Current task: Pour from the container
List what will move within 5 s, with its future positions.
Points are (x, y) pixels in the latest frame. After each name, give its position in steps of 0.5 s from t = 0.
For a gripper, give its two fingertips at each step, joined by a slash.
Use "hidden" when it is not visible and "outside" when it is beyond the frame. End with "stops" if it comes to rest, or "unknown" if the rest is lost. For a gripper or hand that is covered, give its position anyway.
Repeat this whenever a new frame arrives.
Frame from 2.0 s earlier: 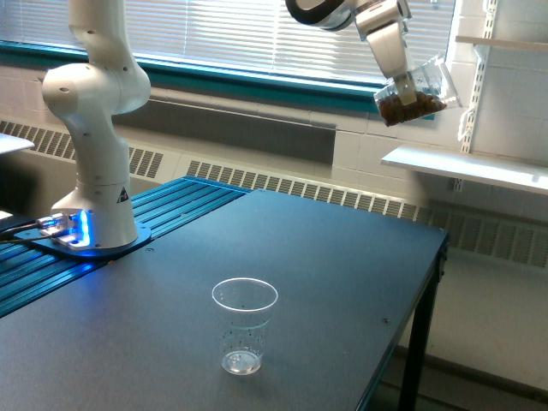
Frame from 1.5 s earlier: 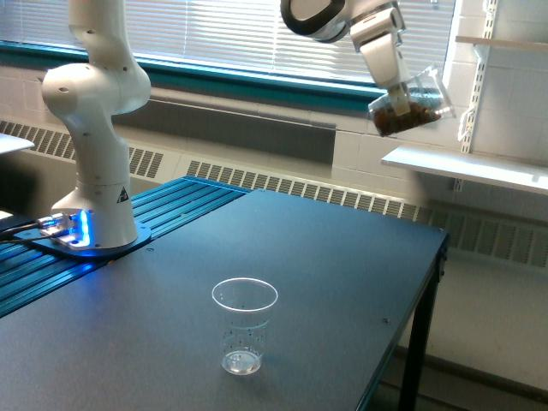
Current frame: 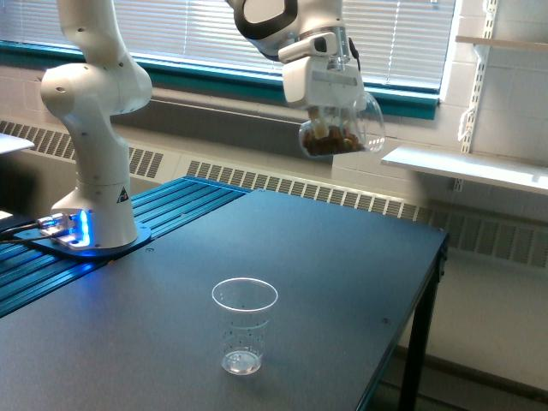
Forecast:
clear plastic container: (342, 128) (329, 133) (317, 139) (310, 149) (304, 158) (295, 162) (286, 166) (269, 164) (260, 168) (261, 173) (259, 176)
brown almonds: (330, 143) (317, 147) (306, 151) (301, 160) (297, 168) (290, 172) (283, 176) (265, 174) (256, 178) (256, 182) (254, 186)
gripper: (337, 139)/(339, 139) (320, 145)/(324, 145) (310, 148)/(313, 149) (300, 157)/(304, 157) (297, 165)/(300, 165) (289, 169)/(293, 170) (276, 173)/(281, 174) (260, 170)/(264, 171) (252, 174)/(256, 175) (254, 180)/(259, 181) (252, 181)/(256, 183)

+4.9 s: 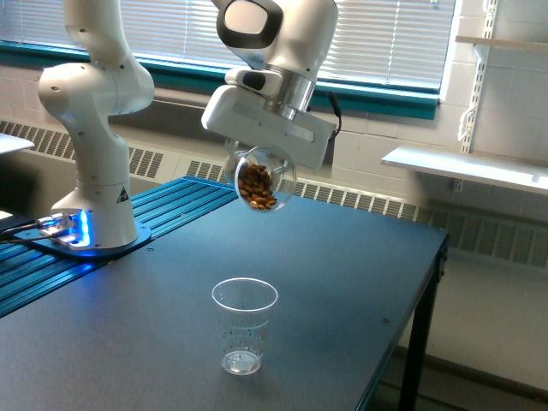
clear plastic container: (261, 176) (252, 176) (250, 179) (252, 186) (252, 188) (250, 188) (249, 193) (247, 197) (244, 200) (243, 204) (243, 206)
brown almonds: (256, 186) (246, 186) (243, 189) (245, 196) (245, 197) (243, 196) (242, 200) (240, 204) (238, 208) (237, 216) (237, 223)
gripper: (253, 181)/(257, 182) (244, 180)/(249, 182) (241, 183)/(246, 184) (244, 190)/(249, 192) (245, 192)/(250, 194) (245, 191)/(249, 193) (244, 194)/(248, 196) (242, 198)/(247, 201) (239, 201)/(243, 203) (239, 205)/(243, 207) (238, 207)/(242, 210)

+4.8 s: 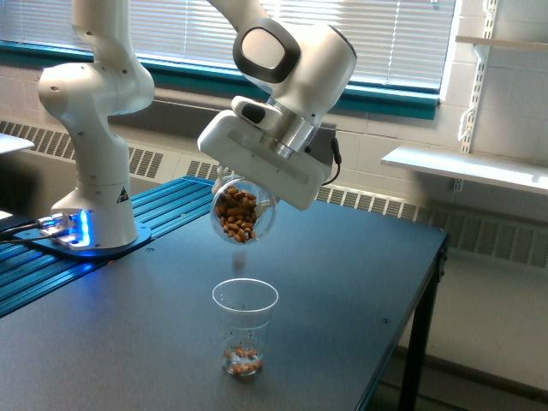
brown almonds: (237, 223) (236, 223) (235, 223) (235, 223) (234, 225) (235, 228) (240, 236) (241, 253) (241, 273) (242, 290) (243, 307)

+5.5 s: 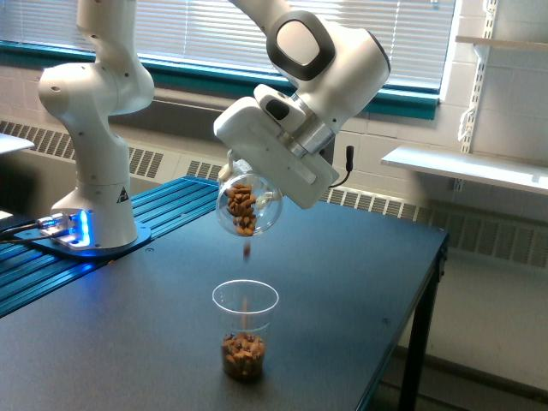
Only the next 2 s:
clear plastic container: (247, 199) (250, 198) (251, 194) (253, 187) (256, 179)
brown almonds: (243, 324) (243, 334) (244, 340) (244, 345) (244, 349)
gripper: (242, 195)/(246, 198) (244, 194)/(247, 197) (244, 191)/(248, 194) (244, 185)/(247, 188) (250, 173)/(253, 176)

